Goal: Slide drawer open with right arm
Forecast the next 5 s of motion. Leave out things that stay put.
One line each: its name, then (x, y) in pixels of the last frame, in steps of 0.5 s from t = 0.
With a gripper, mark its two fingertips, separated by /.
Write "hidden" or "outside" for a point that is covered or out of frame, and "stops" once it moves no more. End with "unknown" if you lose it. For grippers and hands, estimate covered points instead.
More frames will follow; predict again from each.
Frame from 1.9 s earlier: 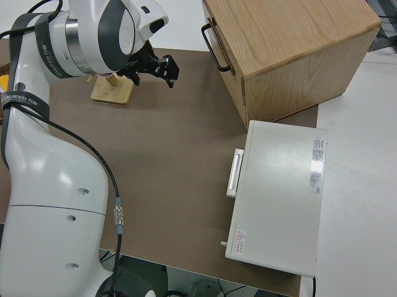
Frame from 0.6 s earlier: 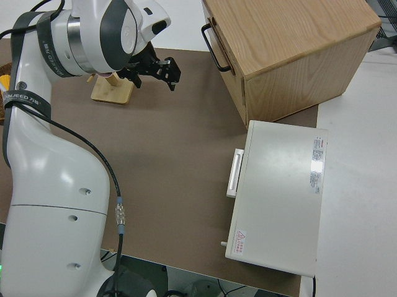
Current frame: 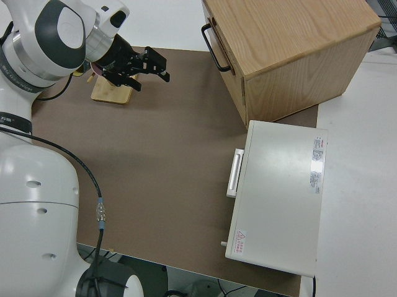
wooden drawer with black handle: (267, 38) (267, 38) (267, 38) (267, 38) (267, 38) (267, 38) (267, 38) (261, 40) (249, 45) (237, 49) (221, 56)
small green box: hidden hidden hidden hidden hidden hidden hidden hidden hidden (211, 70) (198, 75)
robot's right gripper: (169, 80)/(142, 89) (169, 65)/(151, 84) (168, 49)/(165, 74) (176, 40)/(180, 64) (196, 35)/(200, 57) (205, 31)/(209, 53) (216, 33)/(217, 48) (217, 38)/(218, 43) (216, 38)/(216, 43) (193, 47)/(195, 52) (170, 57)/(171, 61)

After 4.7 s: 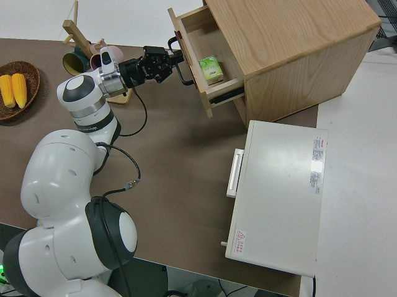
wooden drawer with black handle: (233, 51) (215, 58) (198, 65) (191, 68) (188, 69) stops
small green box: (211, 70) (192, 78) (175, 85) (167, 87) stops
robot's right gripper: (182, 53)/(183, 57) (165, 59)/(166, 63) (145, 67)/(147, 71) (137, 71)/(139, 75) (137, 71)/(139, 75) (128, 66)/(136, 79) (119, 65)/(130, 84) (107, 70)/(118, 89) (100, 84)/(99, 101) (114, 91)/(98, 101) (132, 91)/(106, 94)

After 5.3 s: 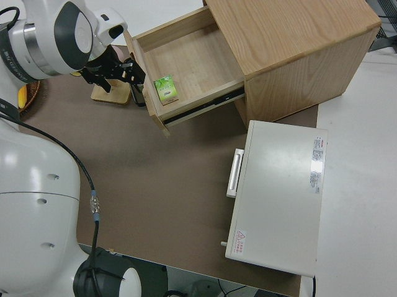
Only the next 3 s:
robot's right gripper: (142, 91)/(112, 90) (157, 88)/(125, 89) (165, 87)/(134, 91) (175, 86)/(143, 88) (185, 84)/(152, 84) (184, 85)/(151, 85) (178, 87)/(145, 89)

